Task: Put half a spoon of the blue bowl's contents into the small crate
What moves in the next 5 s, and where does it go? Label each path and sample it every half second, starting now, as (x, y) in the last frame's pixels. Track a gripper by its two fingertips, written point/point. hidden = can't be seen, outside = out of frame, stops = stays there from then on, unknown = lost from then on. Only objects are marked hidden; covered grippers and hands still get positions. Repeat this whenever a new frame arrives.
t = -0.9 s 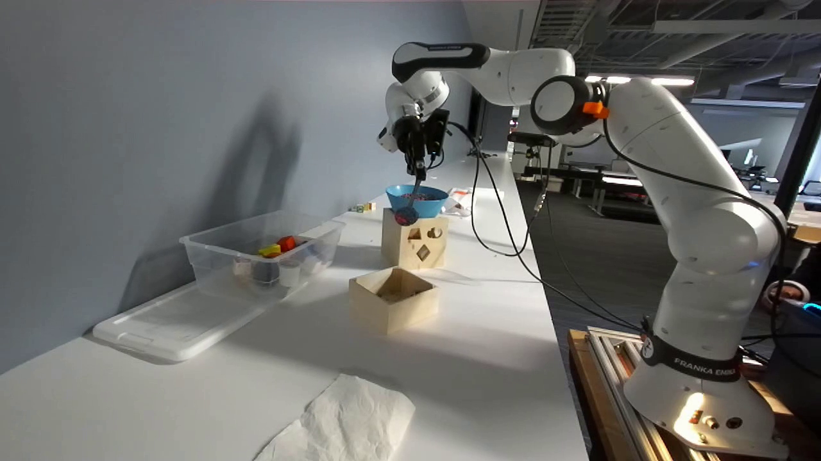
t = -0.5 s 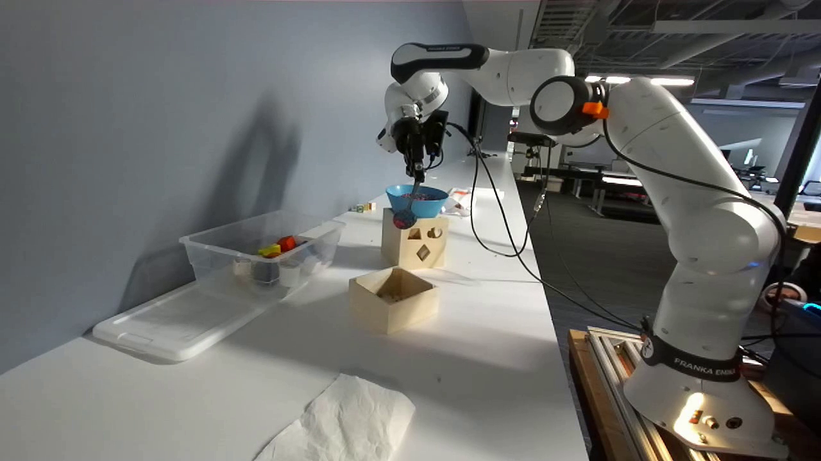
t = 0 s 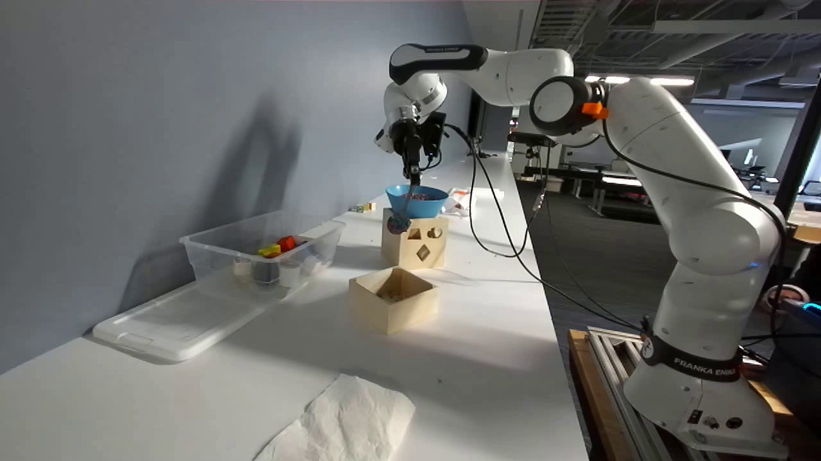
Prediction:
spoonful of red beans: (395, 227) (393, 233) (392, 237) (392, 243) (393, 270) (393, 296) stops

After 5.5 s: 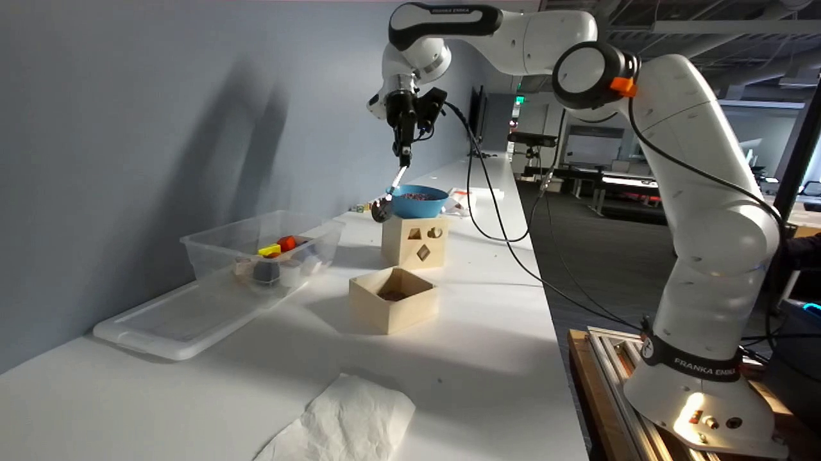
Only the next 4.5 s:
metal spoon: (389, 193) (408, 147) (426, 147) (430, 163) (434, 178) stops
gripper: (407, 168)/(407, 167) (435, 130)/(435, 129) (452, 130)/(452, 129) (455, 148)/(455, 147) (453, 160)/(453, 160) (446, 167)/(446, 166) (444, 169)/(443, 168) (444, 175)/(442, 170) (454, 171)/(447, 163) (472, 133)/(468, 122)

